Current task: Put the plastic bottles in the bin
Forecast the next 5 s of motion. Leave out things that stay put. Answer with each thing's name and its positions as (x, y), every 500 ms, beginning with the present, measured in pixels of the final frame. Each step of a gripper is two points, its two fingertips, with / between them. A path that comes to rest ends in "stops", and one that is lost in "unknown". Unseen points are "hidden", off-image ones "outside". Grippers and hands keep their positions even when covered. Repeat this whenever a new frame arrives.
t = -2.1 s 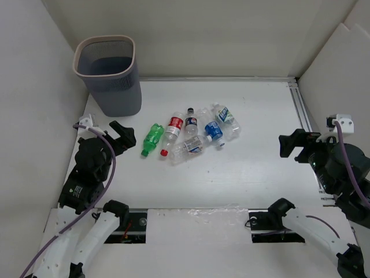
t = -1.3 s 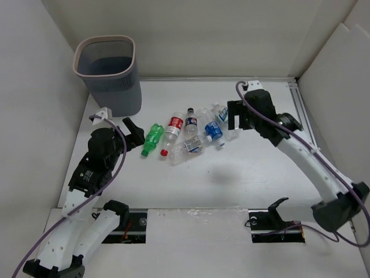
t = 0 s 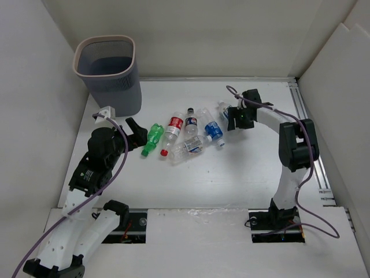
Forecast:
clear bottle with blue-green label: (232, 116) (240, 87) (214, 98) (198, 97) (183, 75) (113, 31) hidden hidden hidden hidden hidden
clear bottle with blue label: (210, 127) (210, 127) (210, 127) (210, 127) (210, 127) (210, 127) (210, 127) (211, 127) (214, 126) (223, 122) (232, 103)
robot's left gripper: (125, 136)/(146, 130) (161, 118)/(179, 117) (191, 96)/(205, 100) (196, 97)/(204, 99) (186, 60)/(196, 59) (101, 32)/(110, 24) (97, 46)/(115, 32) (134, 73)/(154, 65) (142, 101)/(160, 97) (149, 104)/(168, 101) (202, 96)/(221, 100)
robot's right gripper: (229, 130)/(241, 129) (236, 107)/(249, 106) (208, 123)/(215, 116) (193, 123)/(200, 117) (198, 116)/(210, 108) (210, 124)/(224, 117) (215, 126)/(232, 122) (210, 136)/(227, 132) (205, 132)/(220, 129) (217, 127)/(227, 127) (226, 110)/(235, 109)

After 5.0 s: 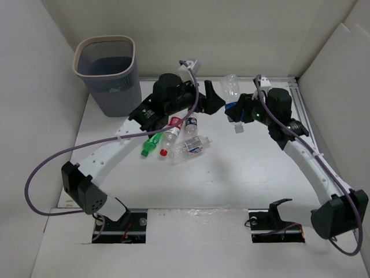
clear bottle with blue label: (232, 102) (230, 108) (198, 90) (129, 49) (95, 50) hidden hidden hidden hidden hidden hidden
clear bottle with white-orange label: (189, 149) (189, 149) (189, 149) (189, 149) (189, 149) (189, 149) (191, 152) (195, 159) (205, 157) (227, 140) (239, 131)
robot's left gripper: (205, 96)/(224, 101) (214, 92)/(231, 97) (218, 81)/(226, 82) (97, 35)/(103, 28) (72, 45)/(83, 26) (83, 51)/(100, 36) (101, 81)/(119, 72) (106, 88)/(124, 80) (119, 89)/(137, 84) (187, 109)/(204, 113) (223, 121)/(241, 130)
robot's right gripper: (226, 111)/(235, 109) (222, 118)/(229, 114) (214, 118)/(225, 112) (216, 121)/(229, 118) (212, 127)/(227, 124) (199, 135)/(217, 140) (193, 137)/(210, 144) (196, 144)/(211, 151) (208, 149)/(220, 155) (231, 116)/(245, 119) (236, 112)/(250, 114)

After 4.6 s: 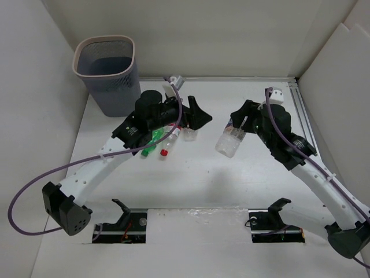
clear bottle with white-orange label: (234, 134) (241, 131) (243, 127) (203, 74) (135, 37) (113, 64) hidden hidden hidden hidden hidden
small bottle with black cap: (191, 123) (191, 123) hidden (191, 123) (191, 123) (191, 123) (191, 122) (191, 121) (199, 121) (219, 110) (228, 106)
robot's left gripper: (195, 112)/(212, 117) (222, 121)/(240, 130) (234, 125)/(250, 136) (237, 119)/(246, 124) (105, 29)/(115, 23) (93, 53)/(110, 40) (115, 58)/(135, 48) (129, 92)/(148, 86) (132, 102)/(151, 99) (170, 115)/(186, 118) (214, 113)/(229, 121)
robot's right gripper: (232, 114)/(246, 116) (239, 110)/(253, 112) (239, 105)/(253, 106) (243, 95)/(262, 99) (240, 111)/(257, 114) (225, 118)/(243, 119) (193, 112)/(210, 111) (185, 120)/(200, 119) (189, 119)/(200, 118) (215, 106)/(226, 108) (225, 100)/(232, 95)

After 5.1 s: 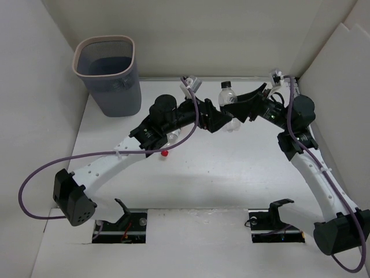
small bottle with black cap: (229, 107) (225, 103) (199, 75) (125, 36) (114, 58) hidden hidden hidden hidden hidden hidden
bottle with red label and cap: (173, 133) (173, 133) (173, 133) (173, 133) (173, 133) (173, 133) (178, 132) (203, 127) (224, 119) (230, 118) (215, 92)
robot's left gripper: (216, 108)/(231, 117) (234, 114)/(239, 119) (207, 81)/(214, 83) (113, 33)/(121, 29) (101, 50)/(116, 37) (90, 70)/(110, 57) (111, 102)/(129, 94) (121, 110)/(138, 104) (189, 120)/(205, 123) (224, 120)/(237, 126) (232, 108)/(238, 110)
robot's right gripper: (225, 104)/(230, 98) (226, 108)/(228, 100) (252, 98)/(260, 90) (250, 107)/(259, 104) (221, 106)/(235, 105) (180, 109)/(198, 113) (172, 118)/(189, 122) (187, 125)/(190, 126) (222, 93)/(228, 94) (224, 97)/(228, 95) (234, 95)/(240, 92)

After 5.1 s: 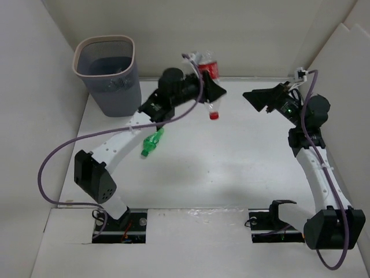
bottle with red label and cap: (210, 83) (101, 27) (107, 62) (114, 76) stops
green bottle: (153, 139) (153, 139) (153, 139) (153, 139) (153, 139) (156, 140) (180, 143) (211, 125) (224, 120) (223, 120) (188, 88)
robot's left gripper: (217, 88)/(224, 89) (103, 31)/(110, 26) (94, 48)/(110, 35) (97, 76)/(118, 64) (103, 110)/(122, 99) (108, 115)/(127, 106) (119, 115)/(137, 109) (188, 127)/(201, 129) (218, 125)/(227, 130) (231, 128)/(234, 132) (201, 82)/(208, 83)
robot's right gripper: (243, 93)/(251, 90) (244, 103)/(253, 102) (220, 109)/(232, 108) (179, 118)/(197, 119) (148, 122)/(167, 125) (153, 132)/(168, 134) (177, 134)/(190, 136) (213, 99)/(225, 97) (219, 106)/(228, 101) (216, 107)/(222, 102) (242, 99)/(253, 94)

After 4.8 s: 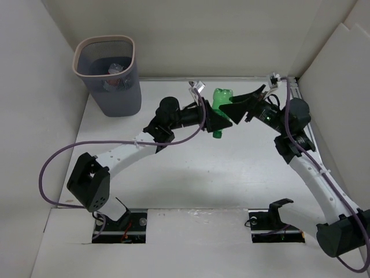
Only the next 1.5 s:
green bottle: (221, 112) (134, 48) (121, 61) (121, 65)
robot's left gripper: (227, 118)/(231, 121) (130, 36)/(139, 31) (103, 59)/(118, 46) (80, 79)/(101, 64)
robot's right gripper: (221, 105)/(230, 97) (243, 107)/(255, 103) (239, 115)/(252, 112) (258, 109)/(280, 110)

